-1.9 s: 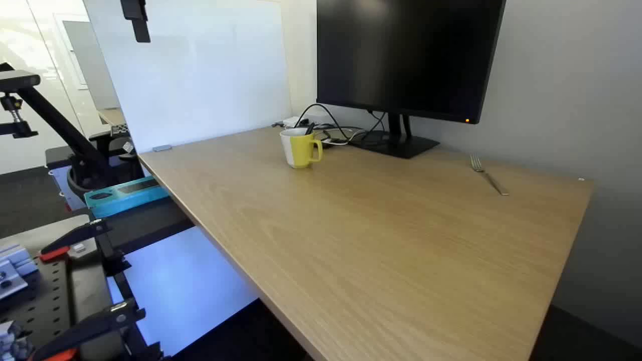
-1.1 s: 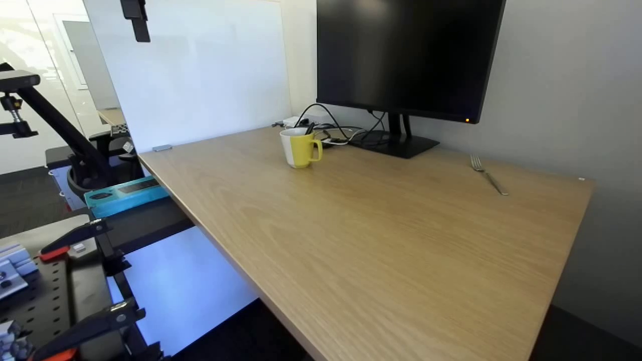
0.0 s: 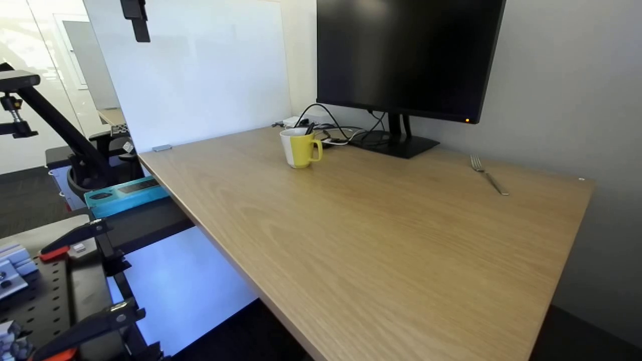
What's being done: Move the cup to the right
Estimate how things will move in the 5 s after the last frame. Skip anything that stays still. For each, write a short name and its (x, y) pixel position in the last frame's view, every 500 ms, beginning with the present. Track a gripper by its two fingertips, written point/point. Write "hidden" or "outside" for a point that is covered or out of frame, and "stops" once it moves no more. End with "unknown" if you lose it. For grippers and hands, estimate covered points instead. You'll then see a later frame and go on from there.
gripper: (136, 18)/(144, 40) (168, 41)/(167, 57) (221, 66)/(209, 77) (250, 89)/(231, 95) (278, 104)/(256, 107) (281, 106)/(258, 108) (281, 106)/(258, 108) (280, 106)/(258, 109) (278, 113)/(254, 115) (288, 122)/(263, 123) (298, 132)/(272, 134)

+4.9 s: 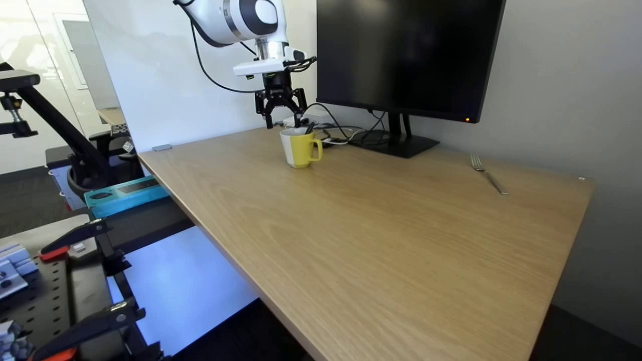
yellow and white mug holding a black pen: (300, 147) (300, 147) (301, 146) (303, 144) (305, 144) (309, 131) (310, 127) (309, 128) (302, 143) (294, 158) (290, 171)
gripper: (298, 129)/(272, 130) (298, 139)/(274, 140) (292, 142)/(279, 143) (289, 141)/(287, 141) (293, 140)/(290, 139) (298, 126)/(295, 126) (305, 117)/(303, 117) (302, 121)/(300, 121) (284, 138)/(283, 138) (279, 154)/(278, 153) (287, 161)/(286, 160)

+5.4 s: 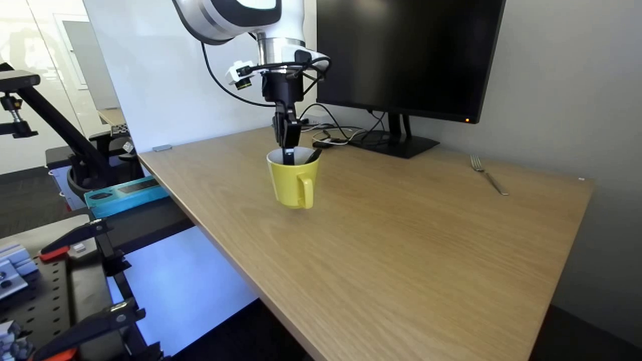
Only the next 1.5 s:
gripper: (289, 166)/(288, 165) (292, 175)/(291, 174) (299, 170)/(291, 165) (295, 136)/(280, 130)

